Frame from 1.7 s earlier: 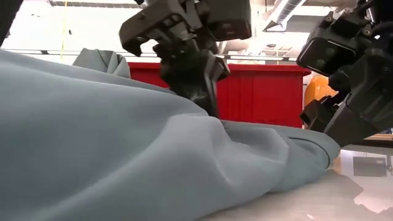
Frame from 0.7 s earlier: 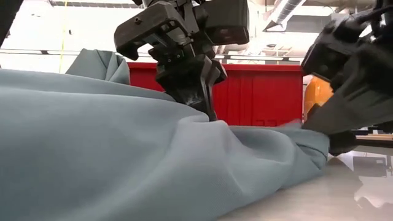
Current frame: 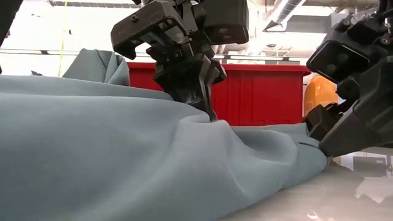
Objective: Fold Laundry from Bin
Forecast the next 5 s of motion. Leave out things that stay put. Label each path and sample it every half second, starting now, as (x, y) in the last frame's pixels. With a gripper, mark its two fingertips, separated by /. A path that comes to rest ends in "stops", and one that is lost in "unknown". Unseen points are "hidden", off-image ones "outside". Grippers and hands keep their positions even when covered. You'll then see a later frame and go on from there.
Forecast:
grey-blue garment: (127, 147) (128, 147) (128, 147) (128, 147) (128, 150) (129, 151) (129, 151) (128, 147) (123, 131) (111, 117) (109, 119)
robot's left gripper: (206, 132)/(206, 132) (208, 132)/(208, 132) (206, 132)/(206, 132) (205, 133)/(205, 133) (206, 133)/(206, 133) (206, 131)/(206, 131) (205, 131)/(205, 131) (202, 132)/(202, 132) (225, 97)/(225, 97) (211, 106)/(211, 106) (211, 107)/(211, 107)
robot's right gripper: (327, 178)/(298, 182) (292, 144)/(280, 153) (265, 118)/(249, 144) (274, 153)/(259, 170) (255, 160)/(248, 169) (257, 127)/(248, 137) (266, 149)/(256, 158) (285, 129)/(263, 148) (291, 130)/(268, 148) (281, 142)/(265, 152) (286, 160)/(284, 160)

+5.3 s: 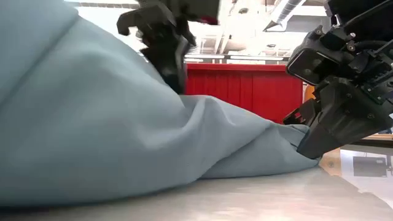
grey-blue garment: (107, 122) (117, 129) (119, 129) (122, 129) (126, 129) (130, 130) (139, 127) (164, 110) (189, 93) (206, 79) (192, 77)
robot's left gripper: (179, 93)/(176, 94) outside outside outside outside outside (33, 139)/(33, 139) outside outside outside outside
robot's right gripper: (305, 179)/(304, 179) (298, 169)/(296, 169) (324, 172)/(320, 173) (330, 174)/(325, 175) (330, 174)/(325, 175) (305, 156)/(301, 158) (279, 131)/(276, 133) outside outside outside outside

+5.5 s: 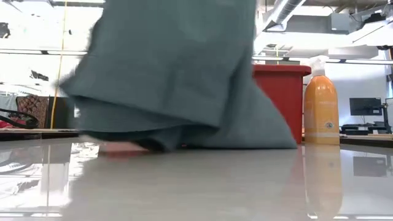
grey-blue garment: (178, 75) (289, 74) (176, 61) (199, 92) (234, 104) (275, 117) (296, 125) (304, 129) (294, 120) (226, 118) (182, 138)
robot's left gripper: outside outside outside outside outside outside (227, 15)/outside (198, 97)/(178, 109) (187, 145)/(178, 157) (148, 109)/(148, 110) (135, 112)/(135, 113)
robot's right gripper: outside outside outside outside outside outside outside outside outside (362, 83)/(355, 98) (307, 92)/(309, 107)

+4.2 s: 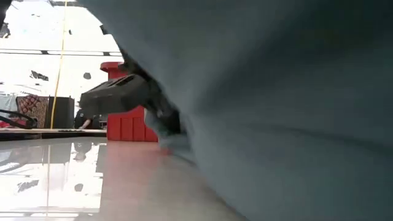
grey-blue garment: (270, 101) (196, 129) (184, 140) (187, 147) (190, 153) (190, 155) (190, 155) (190, 155) (190, 155) (189, 153) (186, 150)
robot's left gripper: (171, 127)/(170, 128) (146, 110)/(145, 110) (120, 123)/(120, 123) (116, 71)/(105, 81) (139, 30)/(152, 11) (164, 86)/(182, 80) (171, 112)/(195, 109) (174, 124)/(199, 122) (213, 138)/(240, 131) (237, 129)/(241, 128) (239, 127)/(239, 127)
robot's right gripper: outside (320, 97)/(324, 108) (322, 102)/(322, 119) (380, 84)/(368, 112) (359, 100)/(351, 125) (360, 100)/(350, 124) (376, 102)/(363, 127) (369, 101)/(358, 126) (390, 104)/(372, 128) (363, 125)/(361, 143) (320, 144)/(329, 151)

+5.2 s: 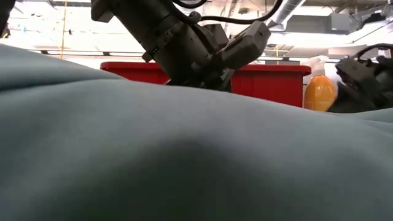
grey-blue garment: (185, 149) (185, 149) (185, 148) (185, 144) (198, 129) (203, 124) (198, 128) (195, 129) (194, 125) (195, 104) (199, 87)
robot's left gripper: (238, 124)/(238, 124) (242, 112)/(242, 112) (241, 112)/(241, 112) (254, 86)/(254, 86) outside (245, 6)/(245, 6) (243, 21)/(243, 21) (237, 18)/(237, 18) (218, 22)/(218, 22) outside outside
robot's right gripper: (313, 130)/(323, 139) (295, 131)/(304, 144) (295, 138)/(297, 143) (295, 78)/(295, 79) outside (356, 35)/(343, 56) (331, 23)/(307, 84) (270, 49)/(266, 102) (261, 71)/(261, 74) outside outside

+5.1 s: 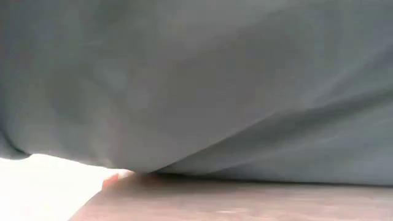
grey-blue garment: (200, 85) (218, 71) (243, 80) (196, 110) (140, 81) (83, 51) (74, 54) (157, 96) (196, 110) stops
robot's left gripper: (229, 29)/(235, 25) outside outside outside outside outside outside outside outside outside outside

